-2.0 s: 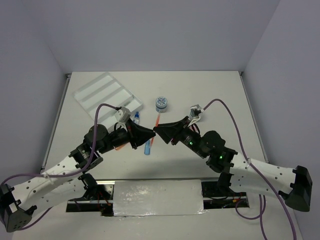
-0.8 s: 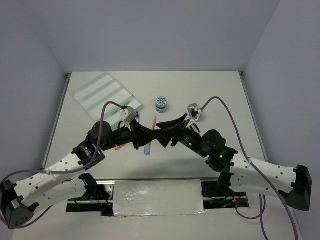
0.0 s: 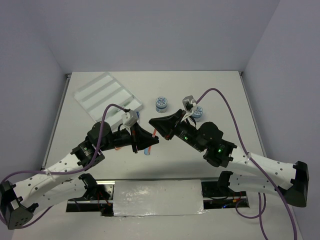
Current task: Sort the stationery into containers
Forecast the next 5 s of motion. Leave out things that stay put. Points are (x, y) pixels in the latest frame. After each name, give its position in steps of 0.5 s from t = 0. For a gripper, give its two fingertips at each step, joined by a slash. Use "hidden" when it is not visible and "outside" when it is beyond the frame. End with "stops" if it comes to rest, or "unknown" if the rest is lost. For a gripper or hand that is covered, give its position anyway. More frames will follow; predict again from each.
orange pen: (154, 136) (152, 135) (144, 137) (139, 134) (140, 136) (145, 134) (147, 133) (149, 134) (149, 134) (148, 136) (143, 138)
robot's left gripper: (158, 138)/(159, 140) (159, 134)/(160, 136) (151, 136)/(152, 138) (147, 132)/(148, 134) (145, 134)/(146, 136) (151, 133)/(151, 135) (153, 133)/(154, 135) (155, 134)/(156, 136) (155, 135)/(156, 137) (153, 137)/(154, 138) (147, 138)/(148, 139)
robot's right gripper: (150, 120)/(150, 119) (151, 117)/(152, 116) (146, 119)/(147, 118) (141, 114)/(141, 113) (139, 116)/(139, 116) (137, 125)/(142, 121) (139, 128)/(150, 119) (144, 127)/(152, 120) (147, 120)/(152, 116) (148, 122)/(148, 122) (145, 124)/(146, 123)

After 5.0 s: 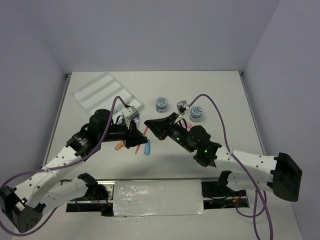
orange pen: (142, 139) (153, 130) hidden (116, 108) (117, 110) (118, 111) hidden hidden hidden hidden (118, 112)
clear bottle with blue cap: (135, 123) hidden (135, 123) (135, 123) (135, 123) (135, 123) (135, 123) (135, 123) (136, 121) (139, 116) hidden
robot's left gripper: (147, 137)/(148, 139) (157, 130)/(158, 132) (141, 102)/(142, 103) (126, 103)/(127, 104) (118, 106)/(126, 112) (112, 86)/(128, 89) (130, 124)/(145, 126) (131, 123)/(144, 124) (130, 124)/(141, 125) (136, 125)/(142, 126) (115, 93)/(121, 96)
robot's right gripper: (145, 123)/(146, 123) (154, 101)/(163, 97) (181, 97)/(194, 93) (189, 117)/(201, 112) (188, 119)/(201, 113) (186, 120)/(199, 115) (185, 122)/(198, 117) (184, 124)/(197, 119) (184, 124)/(197, 120) (184, 125)/(197, 120) (187, 125)/(199, 120)

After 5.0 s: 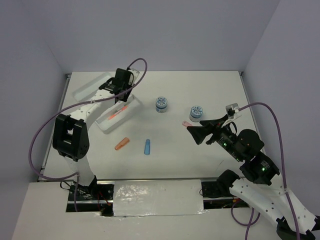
short orange highlighter: (122, 143) (122, 143) (122, 143) (122, 143) (122, 143) (122, 143) (122, 143) (122, 143) (126, 140) (127, 121) hidden
robot's left gripper: (117, 93)/(123, 96) (106, 97)/(111, 101) (104, 97)/(117, 104) (95, 80)/(113, 79) (115, 129)/(131, 130) (117, 143)/(133, 142) (117, 143)/(130, 143) (120, 143)/(126, 143) (126, 139)/(129, 139) (125, 134)/(130, 134) (101, 86)/(106, 87)
robot's right gripper: (187, 125)/(199, 120) (186, 126)/(199, 120) (185, 126)/(198, 121) (185, 126)/(198, 120) (184, 127)/(197, 121) (182, 130)/(195, 124) (182, 132)/(194, 125) stops

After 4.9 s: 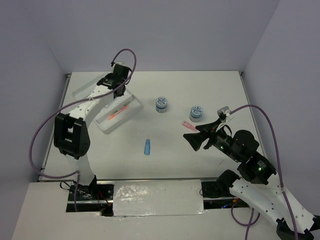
robot's left gripper: (109, 92)/(114, 92) (94, 79)/(98, 80) (97, 87)/(101, 89) (95, 89)/(106, 93) (104, 79)/(123, 76) (139, 141)/(155, 143) (142, 145)/(157, 146) (145, 147)/(151, 147) (138, 127)/(144, 129) (110, 82)/(114, 84) (99, 86)/(104, 88)

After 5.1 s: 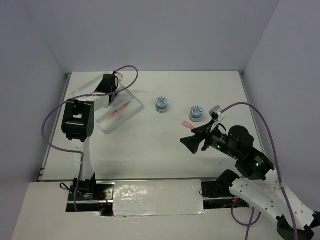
short pink highlighter: (190, 126) (190, 126) hidden (190, 126) (189, 126) (187, 127) (186, 128) (167, 123) (139, 125) (133, 123) hidden
robot's left gripper: (97, 89)/(105, 93) (88, 81)/(103, 85) (74, 92)/(94, 86) (92, 125)/(110, 123) (94, 124)/(111, 122) (95, 124)/(112, 123) (95, 124)/(112, 123) (110, 124)/(123, 122) (126, 121)/(135, 120) (133, 120)/(134, 120) (112, 92)/(115, 91)
robot's right gripper: (180, 138)/(191, 129) (176, 136)/(188, 128) (173, 134)/(186, 127) (180, 132)/(189, 123) (184, 131)/(194, 123) (185, 132)/(191, 129) (187, 133)/(190, 131) (170, 129)/(174, 127) (137, 132)/(140, 130) (132, 130)/(136, 128) (150, 129)/(165, 124)

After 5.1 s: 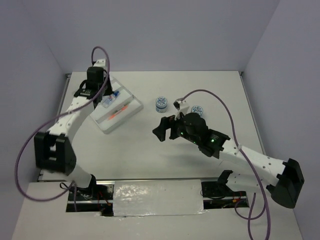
round jar with blue patterned lid: (161, 104) (161, 104) (161, 104) (161, 104) (161, 104) (161, 104) (161, 104) (142, 87) (101, 74) (100, 78) (99, 77)
robot's left gripper: (109, 88)/(111, 88) (101, 90)/(103, 92) (94, 84)/(104, 91) (95, 68)/(112, 67) (150, 98)/(165, 100) (154, 99)/(168, 102) (157, 100)/(167, 103) (141, 88)/(153, 89) (89, 70)/(101, 66) (93, 77)/(104, 73) (91, 75)/(102, 72)
robot's right gripper: (153, 130)/(168, 124) (165, 141)/(177, 132) (165, 144)/(177, 134) (169, 138)/(182, 129) (179, 138)/(193, 131) (175, 143)/(188, 135) (173, 143)/(186, 136) (173, 144)/(186, 136) (169, 145)/(181, 137) (164, 147)/(177, 138) (161, 147)/(173, 138)

